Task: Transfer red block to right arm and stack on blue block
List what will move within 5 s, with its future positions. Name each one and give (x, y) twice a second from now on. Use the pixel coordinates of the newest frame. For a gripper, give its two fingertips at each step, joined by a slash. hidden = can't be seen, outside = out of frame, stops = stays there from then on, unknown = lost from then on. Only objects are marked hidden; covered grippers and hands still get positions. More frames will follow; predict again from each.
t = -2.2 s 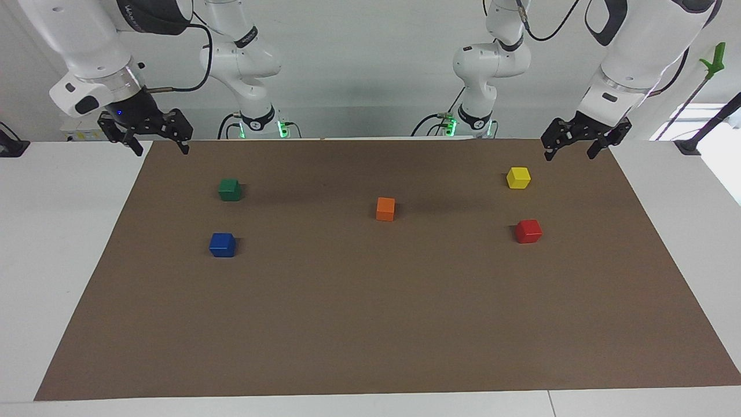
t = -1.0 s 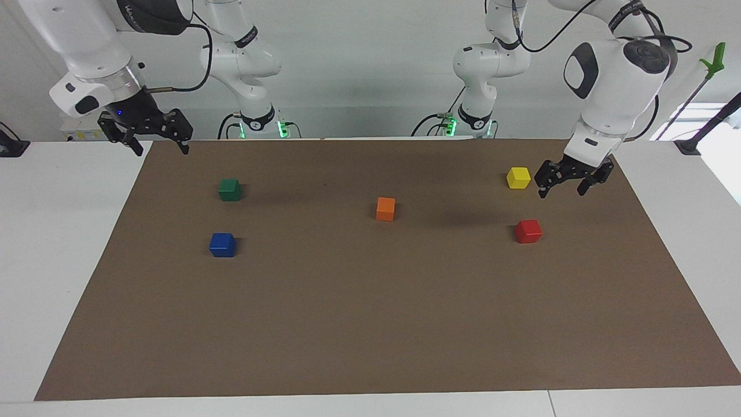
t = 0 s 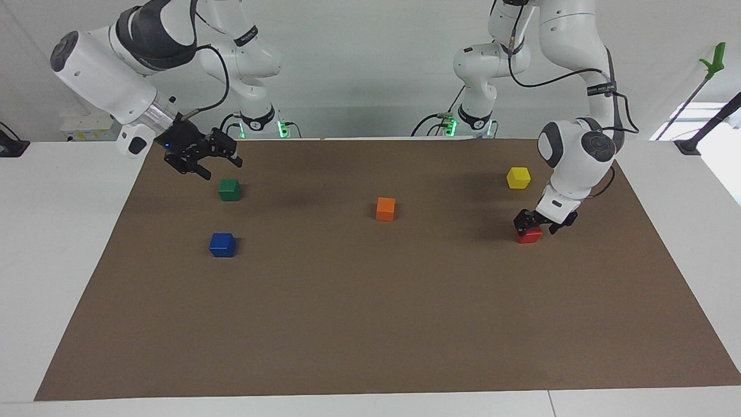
red block: (528, 232) (530, 232) (519, 209) (431, 145) (355, 123) (333, 121) (331, 122) (331, 126) (332, 129) (335, 142) (323, 144)
left gripper: (208, 177)/(241, 164) (233, 176)/(247, 153) (264, 163)/(263, 134) (294, 149)/(275, 120) (317, 140)/(291, 114) (330, 141)/(305, 112) (337, 144)/(315, 110) (337, 145)/(323, 114) (338, 147)/(329, 117) (339, 159)/(334, 127) (322, 161)/(328, 127)
right gripper: (520, 234)/(551, 233) (519, 236)/(542, 233) (511, 217)/(521, 204) (429, 160)/(434, 135) (355, 140)/(360, 112) (334, 138)/(337, 110) (334, 139)/(335, 110) (337, 140)/(334, 111) (360, 145)/(353, 115) (435, 165)/(431, 136) (509, 170)/(507, 152)

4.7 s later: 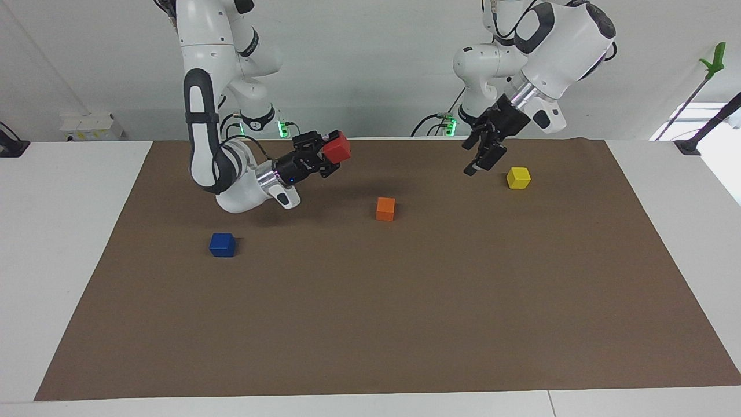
red block: (336, 148) (316, 142) (277, 148) (238, 169) (214, 201) (209, 224) (214, 236) stops
left gripper: (339, 166)/(337, 133) (313, 158)/(324, 125) (271, 159)/(287, 134) (229, 174)/(253, 159) (203, 201)/(231, 194) (197, 222)/(225, 220) (201, 232)/(231, 231) (202, 236)/(232, 234) (201, 236)/(232, 235) (197, 239)/(235, 238) (173, 226)/(216, 222)
right gripper: (468, 174)/(465, 146) (530, 168)/(528, 155) (551, 176)/(548, 164) (557, 179)/(556, 169) (540, 171)/(568, 164) (533, 169)/(572, 163) (536, 171)/(576, 166) (540, 170)/(580, 165) (542, 167)/(583, 161) stops

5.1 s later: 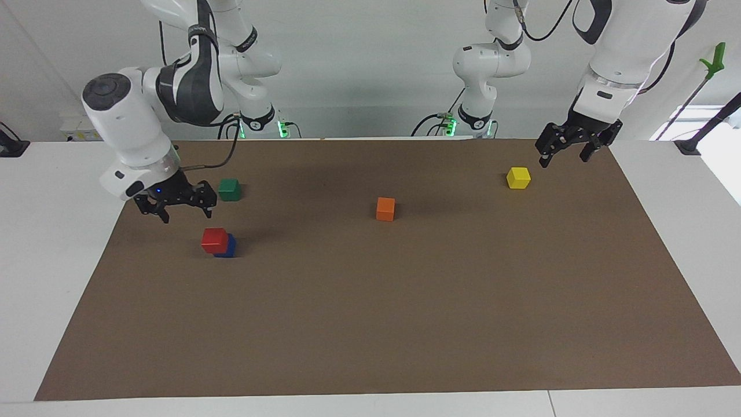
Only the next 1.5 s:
left gripper: (166, 221)/(210, 217) (148, 181)/(194, 176) (128, 149)/(176, 146) (128, 147)/(176, 144)

